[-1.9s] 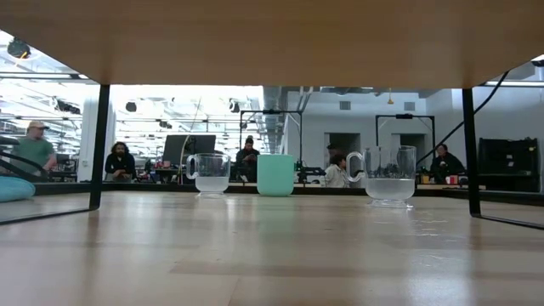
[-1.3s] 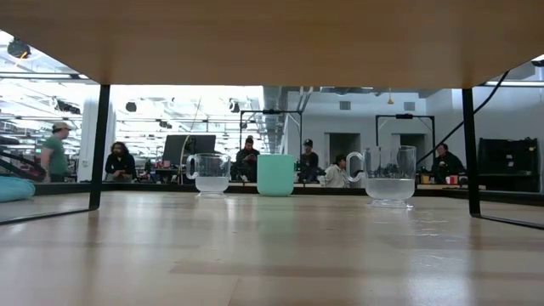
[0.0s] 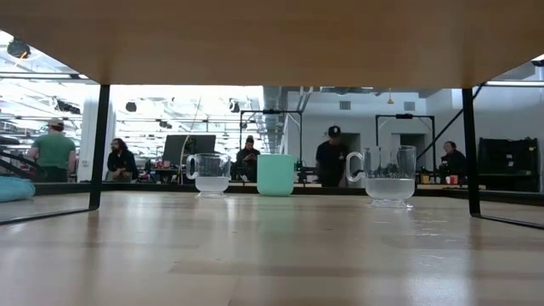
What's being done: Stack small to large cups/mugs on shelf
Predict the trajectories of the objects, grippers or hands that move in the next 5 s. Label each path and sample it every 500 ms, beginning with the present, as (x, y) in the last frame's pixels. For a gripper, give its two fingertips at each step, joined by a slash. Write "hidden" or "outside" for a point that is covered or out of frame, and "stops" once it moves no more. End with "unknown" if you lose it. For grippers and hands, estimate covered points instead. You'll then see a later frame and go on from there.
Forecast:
mint green mug: (276, 175) (276, 175) (277, 173) (281, 149) hidden hidden hidden hidden hidden hidden hidden
right gripper: outside (270, 147)/(275, 144) (273, 175)/(275, 173) (271, 147)/(275, 145) outside outside outside outside outside outside outside

